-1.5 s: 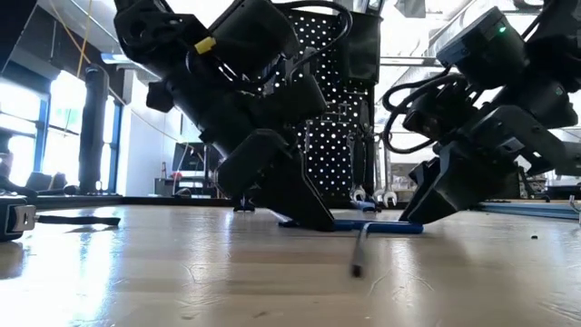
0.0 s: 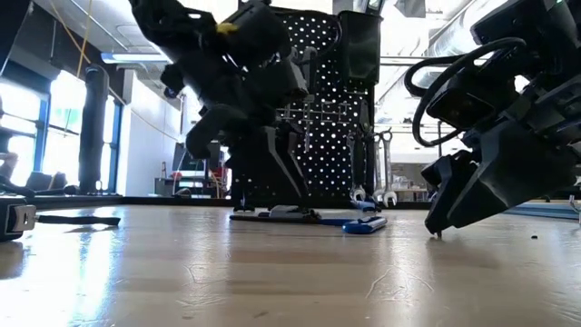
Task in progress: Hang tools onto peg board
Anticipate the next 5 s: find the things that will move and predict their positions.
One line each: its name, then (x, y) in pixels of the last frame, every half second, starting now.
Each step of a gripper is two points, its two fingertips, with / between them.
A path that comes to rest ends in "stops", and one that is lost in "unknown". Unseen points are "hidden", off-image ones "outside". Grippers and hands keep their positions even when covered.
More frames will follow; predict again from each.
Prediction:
blue T-handle hex key: (325, 223) (329, 223) (334, 223) (342, 224) (350, 224) (354, 224) (357, 225) (353, 226) (347, 226) (338, 224) (335, 224)
robot's left gripper: (309, 183)/(301, 186) (313, 210)/(307, 212) (313, 249)/(313, 250) (327, 240)/(327, 240) (345, 226)/(345, 226) (344, 230)/(344, 230) (359, 230)/(359, 230) (398, 218)/(398, 218) (389, 220)/(390, 221) (351, 212)/(354, 214) (344, 245)/(345, 246)
robot's right gripper: (451, 218)/(431, 224) (437, 213)/(420, 218) (418, 207)/(409, 214) (418, 219)/(420, 231) (401, 213)/(408, 229) (431, 219)/(440, 235) (417, 236)/(428, 247) (405, 223)/(414, 234) (394, 216)/(403, 227) stops

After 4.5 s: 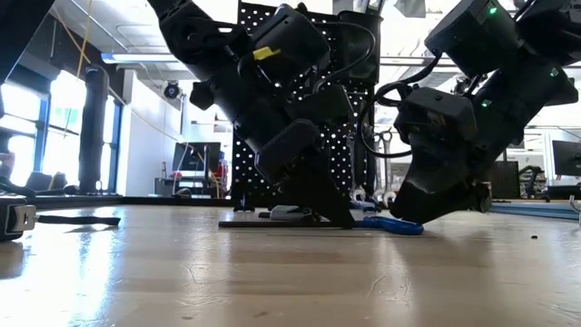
blue T-handle hex key: (338, 224) (335, 224) (332, 223) (332, 223) (332, 223) (335, 223) (347, 218) (372, 207) (356, 195) (365, 178) hidden
robot's left gripper: (351, 212)/(354, 214) (344, 245)/(345, 246) (353, 209)/(353, 209) (352, 196)/(352, 196) (340, 205)/(339, 208) (341, 228)/(341, 228) (350, 200)/(350, 200) (368, 182)/(368, 182) (372, 175)/(372, 175) (329, 135)/(329, 135) (253, 109)/(253, 109)
robot's right gripper: (393, 214)/(401, 224) (393, 213)/(401, 224) (416, 192)/(424, 202) (404, 180)/(412, 194) (402, 201)/(417, 218) (388, 214)/(406, 233) (401, 220)/(421, 240) (387, 210)/(401, 224) (376, 196)/(378, 198) (373, 186)/(374, 187) (385, 105)/(386, 106)

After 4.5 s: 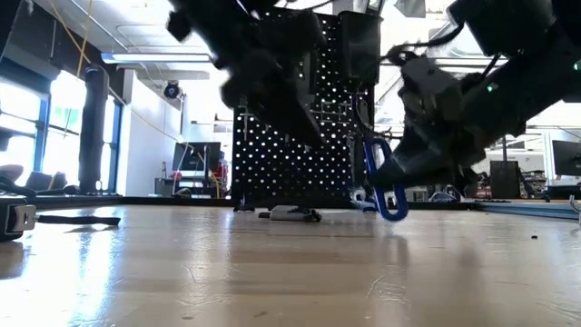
blue T-handle hex key: (365, 178) hidden hidden hidden hidden (325, 5) (288, 8) (286, 17) (286, 15) (284, 14) (295, 9)
robot's left gripper: (329, 135)/(329, 135) (253, 109)/(253, 109) (240, 104)/(240, 104) (237, 102)/(237, 102) (276, 71)/(276, 71) outside outside (337, 4)/outside (337, 5)/(337, 5) (339, 1)/(339, 1) outside
robot's right gripper: (373, 186)/(374, 187) (385, 105)/(386, 106) (402, 2)/(402, 3) outside outside outside outside outside outside outside outside

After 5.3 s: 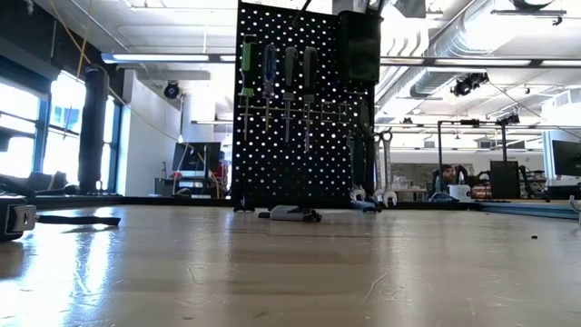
robot's left gripper: outside outside outside outside outside outside outside outside (292, 26)/(294, 20) (300, 83)/(299, 81) (299, 94)/(297, 92)

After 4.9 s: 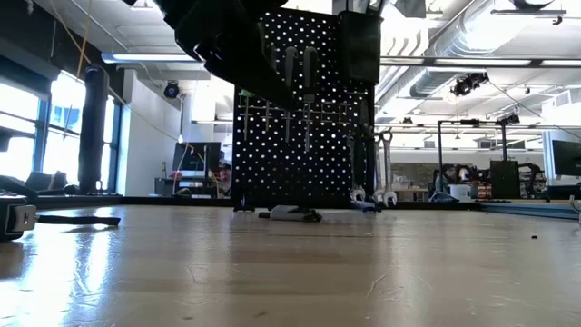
hex key set in grey holder: (290, 214) (290, 214) (290, 214) (292, 214) (294, 214) (296, 214) (304, 214) stops
robot's left gripper: (299, 95)/(298, 93) (298, 94)/(296, 91) (278, 112)/(274, 113) (262, 146)/(257, 151) (272, 161)/(270, 167) (287, 200)/(281, 205) (297, 193)/(292, 199) (299, 185)/(295, 191) (301, 210)/(298, 211) (299, 214)/(295, 215) (297, 188)/(291, 186)
robot's right gripper: outside outside outside outside (410, 65)/(396, 71) (377, 139)/(365, 141) (363, 174)/(352, 168) (337, 208)/(331, 193) (313, 231)/(312, 214) (312, 237)/(314, 225) (314, 228)/(315, 223)

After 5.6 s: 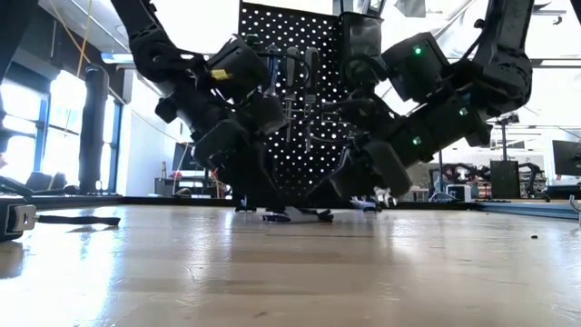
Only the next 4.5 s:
hex key set in grey holder: (298, 215) (304, 215) (309, 214) (310, 214) (310, 214) (311, 186) (323, 193) (320, 192) (336, 168) (367, 119)
robot's left gripper: (291, 203)/(285, 200) (289, 205)/(287, 208) (288, 215)/(287, 216) (290, 227)/(289, 228) (291, 224)/(289, 226) (302, 196)/(299, 199) (315, 181)/(313, 183) (314, 179)/(314, 183) (289, 204)/(288, 207) (274, 214)/(272, 215)
robot's right gripper: (311, 197)/(311, 197) (321, 192)/(320, 190) (346, 225)/(341, 219) (343, 230)/(336, 224) (340, 213)/(333, 209) (326, 159)/(317, 162) (320, 177)/(314, 179) (318, 177)/(316, 177) (332, 147)/(331, 147) (372, 93)/(371, 93)

